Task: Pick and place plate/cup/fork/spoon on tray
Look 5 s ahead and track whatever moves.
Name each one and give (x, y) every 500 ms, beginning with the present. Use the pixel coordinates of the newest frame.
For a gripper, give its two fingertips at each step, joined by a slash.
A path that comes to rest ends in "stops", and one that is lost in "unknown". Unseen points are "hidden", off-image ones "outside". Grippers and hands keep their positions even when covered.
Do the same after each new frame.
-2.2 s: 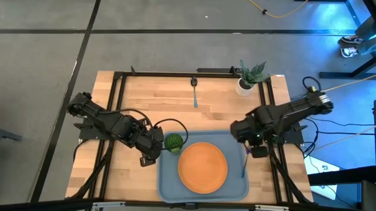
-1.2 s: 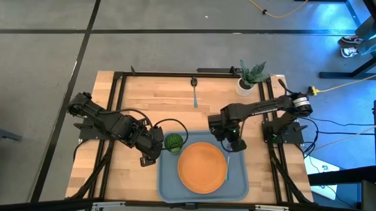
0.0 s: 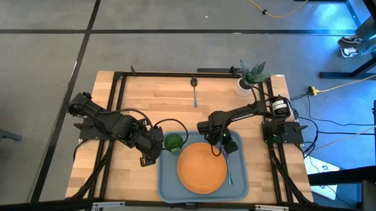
robot's right gripper: (227, 145)/(227, 145) (226, 143)/(226, 143) (226, 143)/(226, 142) (227, 141)/(227, 141) (226, 141)/(225, 141) (224, 142)/(224, 141) (225, 142)/(225, 142) (225, 141)/(224, 140) (225, 141)/(225, 141) (227, 141)/(227, 140) (224, 132)/(223, 130)

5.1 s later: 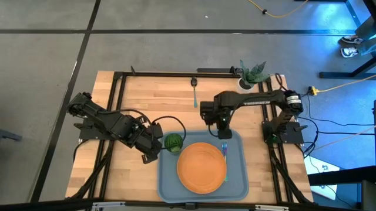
robot's left gripper: (153, 141)/(153, 141) (151, 131)/(151, 131) (156, 152)/(156, 152) (164, 159)/(164, 159) (164, 158)/(164, 158) (168, 153)/(168, 153) (169, 149)/(169, 149) (169, 150)/(169, 150) (170, 149)/(170, 149) (171, 149)/(171, 149) (173, 147)/(173, 147)
robot's right gripper: (220, 128)/(220, 126) (215, 113)/(216, 111) (231, 136)/(231, 135) (235, 143)/(235, 142) (231, 144)/(231, 143) (231, 144)/(231, 144) (228, 144)/(228, 144) (206, 146)/(206, 145) (197, 154)/(196, 150) (187, 160)/(187, 156) (180, 160)/(181, 156)

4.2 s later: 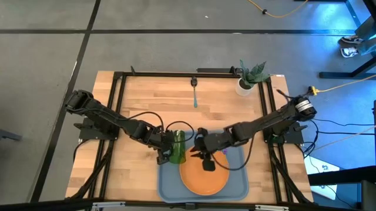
robot's left gripper: (170, 149)/(170, 149) (171, 149)/(171, 149) (173, 147)/(173, 147) (170, 147)/(170, 147) (154, 161)/(154, 161) (155, 159)/(155, 163) (158, 159)/(157, 163) (161, 162)/(161, 165) (163, 160)/(163, 163) (165, 158)/(165, 161) (166, 157)/(166, 160)
robot's right gripper: (191, 157)/(190, 153) (183, 159)/(183, 155) (180, 160)/(181, 156) (182, 160)/(182, 156) (185, 158)/(185, 154) (185, 159)/(185, 155) (187, 157)/(187, 153) (191, 154)/(192, 149) stops

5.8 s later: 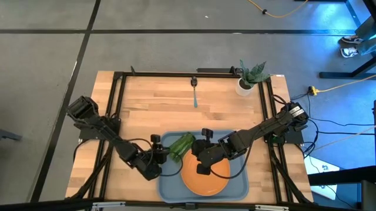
green translucent cup: (182, 147) (185, 154) (180, 159) (170, 154) (161, 145) (163, 145) (163, 149) (156, 153) (148, 156) (133, 159) (130, 160)
orange plate: (205, 170) (215, 179) (220, 182) stops
robot's left gripper: (170, 148)/(170, 152) (172, 150)/(172, 150) (169, 151)/(169, 151) (153, 142)/(153, 142) (153, 132)/(153, 132) (158, 133)/(158, 133) (159, 137)/(159, 137) (161, 140)/(161, 140) (137, 147)/(137, 147) (123, 150)/(123, 150) (125, 150)/(125, 150)
robot's right gripper: (192, 153)/(193, 149) (195, 153)/(195, 148) (195, 152)/(195, 148) (196, 152)/(196, 147) (200, 142)/(201, 137) (201, 140)/(202, 135) stops

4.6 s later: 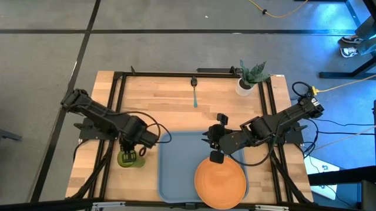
robot's left gripper: (124, 149)/(124, 149) (126, 150)/(126, 150) (128, 150)/(129, 152) (134, 150)/(134, 152) (147, 138)/(147, 140) (150, 133)/(150, 135) stops
robot's right gripper: (202, 140)/(203, 135) (202, 140)/(203, 135) (202, 139)/(203, 135) (202, 140)/(203, 135) (231, 155)/(230, 151) (250, 181)/(249, 177) (251, 195)/(252, 191) (250, 193)/(251, 190) (244, 195)/(245, 192) (236, 192)/(237, 189) (245, 201)/(246, 199)

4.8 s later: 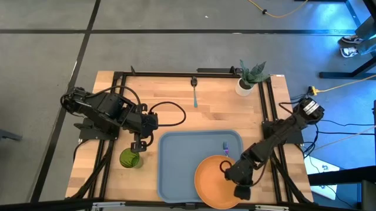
green translucent cup: (130, 158) (130, 158) (130, 158) (130, 158) (130, 158) hidden hidden hidden hidden (137, 157) (148, 149)
orange plate: (220, 182) (219, 182) (208, 171) (202, 166) (197, 163) stops
robot's left gripper: (150, 133)/(150, 135) (150, 133)/(150, 135) (151, 133)/(151, 135) (151, 133)/(151, 135) (145, 141)/(145, 143) (131, 151)/(131, 153) (133, 149)/(133, 151) (134, 149)/(133, 151) (134, 149)/(133, 151) (137, 147)/(137, 147) (151, 135)/(151, 135)
robot's right gripper: (242, 200)/(243, 197) (245, 199)/(246, 196) (231, 190)/(232, 188) (220, 178)/(221, 175) (226, 176)/(227, 173) stops

